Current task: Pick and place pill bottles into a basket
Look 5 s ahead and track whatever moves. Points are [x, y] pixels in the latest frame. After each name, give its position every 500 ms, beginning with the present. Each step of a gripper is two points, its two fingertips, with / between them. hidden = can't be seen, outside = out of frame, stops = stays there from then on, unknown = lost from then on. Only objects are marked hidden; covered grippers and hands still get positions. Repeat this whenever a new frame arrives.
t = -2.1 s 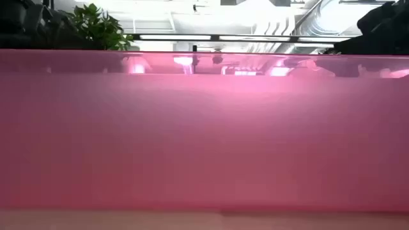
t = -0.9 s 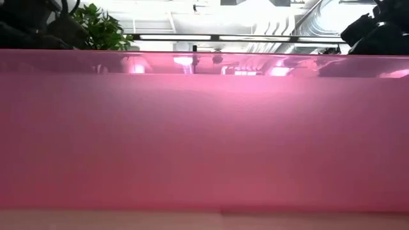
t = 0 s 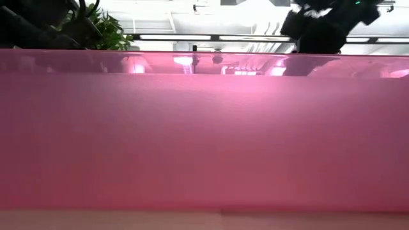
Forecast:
robot's right gripper: [280, 84]/[275, 90] [265, 115]/[261, 119] [261, 120]/[257, 122] [261, 122]/[259, 125] [261, 122]/[259, 125] [262, 123]/[260, 124] [262, 123]/[260, 124] [261, 122]/[259, 124] [258, 101]/[257, 103] [251, 38]/[249, 43] outside

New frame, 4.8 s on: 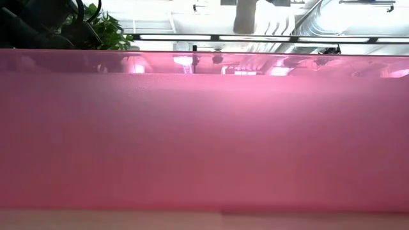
white pill bottle: [245, 11] hidden hidden [245, 33] hidden hidden hidden hidden hidden hidden hidden
robot's right gripper: outside/[245, 2] outside outside [244, 7]/[235, 26] [231, 86]/[226, 92] [238, 90]/[232, 95] [260, 86]/[251, 92] [255, 86]/[247, 92] [253, 119]/[246, 123] [270, 130]/[254, 132] [270, 121]/[251, 127]

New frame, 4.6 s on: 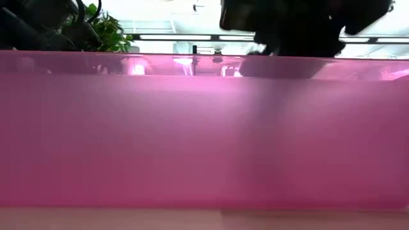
robot's left gripper: [116, 88]/[109, 81] [116, 88]/[109, 81] [116, 88]/[109, 81] [116, 88]/[110, 81] [117, 87]/[113, 82] [124, 71]/[121, 64] [126, 68]/[122, 61] [129, 66]/[128, 68] [134, 86]/[126, 80] [155, 82]/[150, 69] [159, 106]/[156, 99]
robot's right gripper: [264, 120]/[249, 126] [270, 121]/[250, 127] [268, 73]/[250, 91] [260, 54]/[254, 59] [271, 77]/[271, 72] [283, 85]/[283, 83] [303, 72]/[303, 79] [304, 73]/[302, 82] [307, 75]/[303, 84] stops

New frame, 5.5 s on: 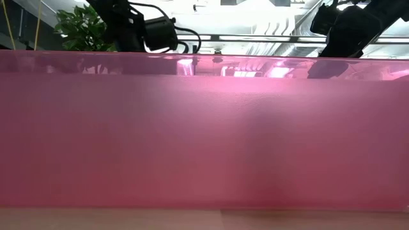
white pill bottle: hidden hidden hidden hidden hidden hidden [141, 23] [138, 0] [142, 37] hidden hidden
robot's left gripper: [159, 116]/[156, 112] [161, 117]/[158, 111] [159, 123]/[157, 120] [160, 122]/[158, 119] [163, 114]/[161, 110] [158, 74]/[155, 66] [142, 17]/[133, 0] outside [149, 27]/[121, 6] [188, 75]/[172, 65] [188, 81]/[172, 73]

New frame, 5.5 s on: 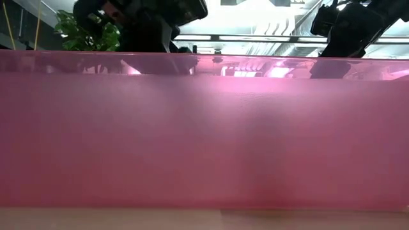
robot's left gripper: [196, 92]/[184, 85] [196, 95]/[183, 87] [194, 102]/[180, 95] [204, 99]/[183, 87] [222, 50]/[206, 39] [204, 5]/outside [180, 43]/[181, 35] [178, 71]/[180, 65] [169, 94]/[172, 90] [174, 101]/[177, 97] [175, 109]/[178, 105]

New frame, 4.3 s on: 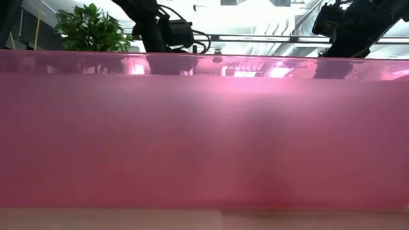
robot's left gripper: [172, 100]/[176, 96] [175, 105]/[179, 101] [174, 116]/[178, 113] [175, 117]/[178, 112] [174, 117]/[177, 114] [175, 112]/[179, 109] [178, 112]/[181, 106] [177, 112]/[180, 108] [177, 111]/[179, 109] [176, 111]/[178, 110] [179, 112]/[181, 110]

